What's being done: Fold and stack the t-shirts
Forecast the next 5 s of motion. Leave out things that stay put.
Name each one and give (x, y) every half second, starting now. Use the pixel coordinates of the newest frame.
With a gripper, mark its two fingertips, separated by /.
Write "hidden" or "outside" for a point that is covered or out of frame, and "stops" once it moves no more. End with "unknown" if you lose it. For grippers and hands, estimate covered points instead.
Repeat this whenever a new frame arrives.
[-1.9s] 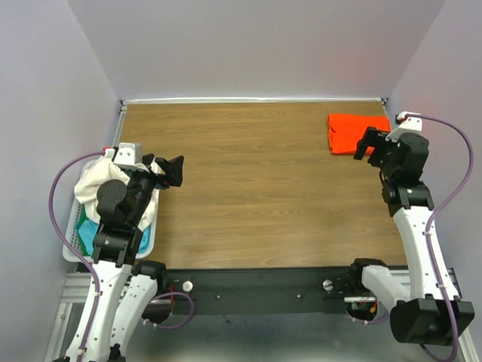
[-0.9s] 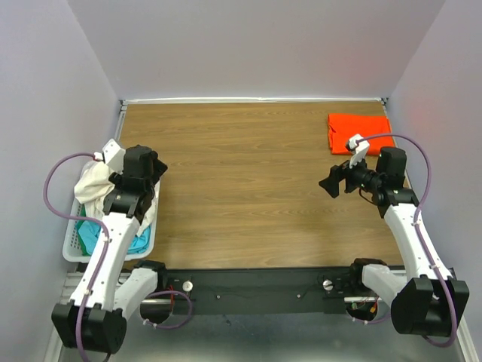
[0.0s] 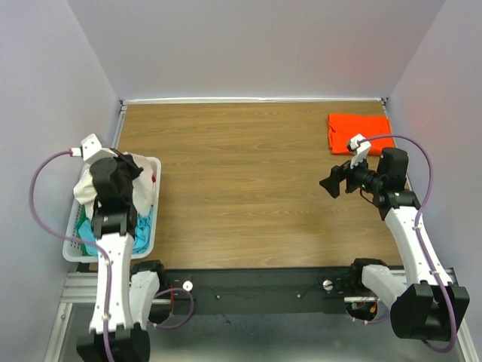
white t-shirt: (115, 187) (193, 156) (260, 173) (277, 204) (272, 212) (272, 212) (272, 212) (272, 212) (270, 200) (258, 150) (245, 109)
robot's left gripper: (129, 155)/(129, 155) (169, 77)/(169, 77) (255, 103)/(255, 103) (221, 175)/(230, 172) (210, 156)/(224, 156) (208, 198)/(221, 193) (206, 202)/(216, 197) (203, 204)/(211, 199) (206, 178)/(206, 178) (187, 91)/(187, 91) (185, 69)/(185, 69)
robot's right gripper: (321, 181)/(339, 169) (322, 181)/(341, 169) (326, 180)/(345, 169) (332, 179)/(352, 170) (314, 207)/(323, 191) (291, 229)/(295, 208) (275, 225)/(281, 206) (281, 217)/(285, 208) (287, 191)/(287, 191) (327, 83)/(327, 83) (340, 72)/(340, 72)

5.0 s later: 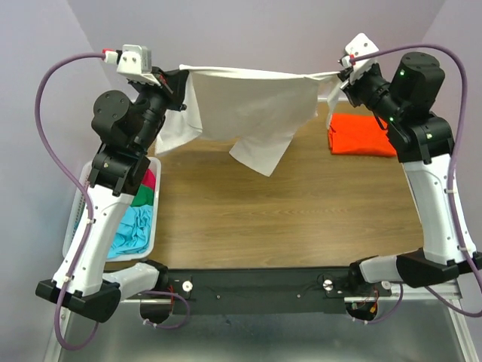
white t-shirt: (245, 109) (290, 146) (265, 186) (251, 200) (249, 199) (250, 199) (252, 199) (260, 200) stops
robot's left gripper: (185, 69)/(185, 69) (186, 107)/(186, 107) (206, 154)/(206, 154) (180, 121)/(190, 117) (165, 127)/(183, 129) (168, 150)/(186, 154) (169, 151)/(187, 155) (176, 151)/(193, 157) (181, 157)/(196, 161) stops
robot's right gripper: (340, 73)/(340, 73) (395, 72)/(395, 72) (329, 103)/(329, 103) (306, 117)/(320, 111) (309, 161)/(320, 156) (309, 160)/(319, 158) (323, 164)/(323, 164) (343, 163)/(345, 162) (323, 150)/(331, 145) (298, 142)/(304, 138) (300, 142)/(304, 139)

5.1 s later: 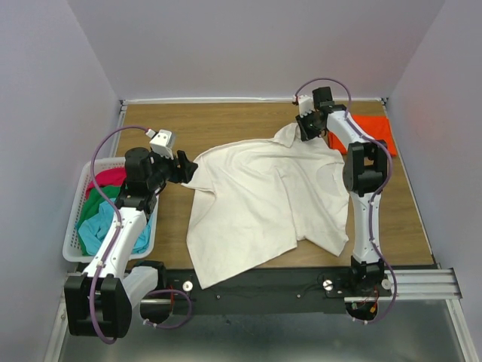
robot's left gripper: (182, 160)/(197, 164) (182, 160)/(197, 164) (182, 161)/(196, 165) (181, 161)/(196, 164) (182, 161)/(196, 164) (182, 161)/(196, 164) (181, 161)/(196, 164) (181, 161)/(196, 164) (182, 163)/(196, 166) (181, 162)/(196, 165) (186, 173)/(197, 174)
robot's right gripper: (302, 140)/(303, 139) (311, 109)/(315, 107) (299, 130)/(308, 126) (283, 137)/(291, 132) (287, 141)/(289, 140) (268, 122)/(277, 114) (284, 125)/(296, 117) (280, 130)/(287, 123) (274, 115)/(282, 107) (280, 129)/(293, 118) (317, 168)/(324, 165)

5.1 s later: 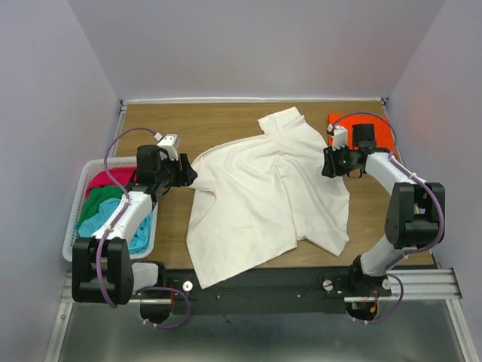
white t-shirt: (263, 197) (263, 197) (271, 204) stops
robot's right gripper: (322, 174)/(328, 171) (327, 197)/(332, 195) (344, 217)/(347, 214) (340, 208)/(347, 203) (335, 166)/(342, 163) (337, 133)/(344, 132) (335, 134)/(339, 133) (332, 123)/(337, 122) (330, 117)/(336, 116) (331, 125)/(336, 124) (327, 135)/(332, 135)

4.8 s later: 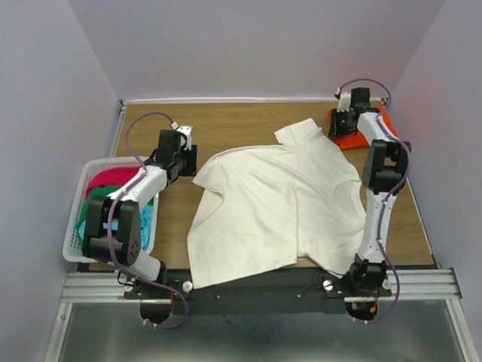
white t-shirt: (274, 206) (274, 206) (274, 206) (274, 206) (274, 206) (274, 206) (274, 201) (264, 140) (295, 136) (285, 167) (265, 200)
robot's left gripper: (186, 168)/(197, 169) (188, 171)/(198, 172) (192, 179)/(199, 180) (195, 180)/(195, 180) (190, 175)/(190, 175) (190, 175)/(190, 175) (189, 164)/(189, 164) (157, 91)/(157, 91) (91, 97)/(91, 97) (145, 106)/(145, 106) (187, 129)/(187, 129)
robot's right gripper: (328, 136)/(334, 135) (322, 129)/(327, 128) (318, 141)/(323, 140) (311, 130)/(316, 129) (311, 120)/(316, 120) (304, 121)/(308, 121) (308, 117)/(308, 117) (372, 20)/(372, 20) outside (471, 21)/(471, 21) (332, 89)/(332, 89)

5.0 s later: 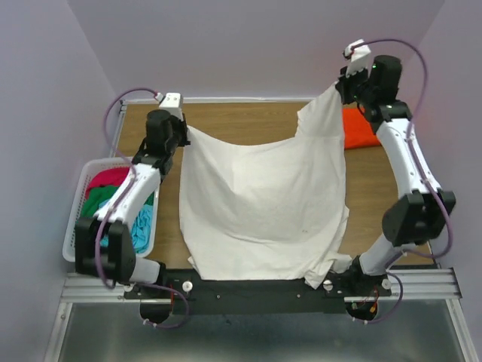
white t-shirt: (266, 201) (256, 192) (258, 124) (305, 116) (292, 181) (258, 189) (264, 176) (301, 88) (301, 160) (279, 199) (261, 183)
robot's left gripper: (185, 128)/(185, 128) (175, 126)/(175, 126) (159, 71)/(159, 71) (149, 67)/(149, 67) (183, 112)/(183, 112) (181, 132)/(181, 132) (180, 122)/(180, 122) (128, 67)/(128, 67) (104, 82)/(104, 82) (179, 126)/(179, 126) (185, 125)/(185, 125)
robot's right gripper: (337, 85)/(337, 85) (312, 103)/(312, 103) (370, 33)/(370, 33) outside (392, 51)/(392, 51) (331, 115)/(331, 115) (342, 84)/(342, 84) outside outside (368, 77)/(368, 77) (332, 110)/(332, 110)

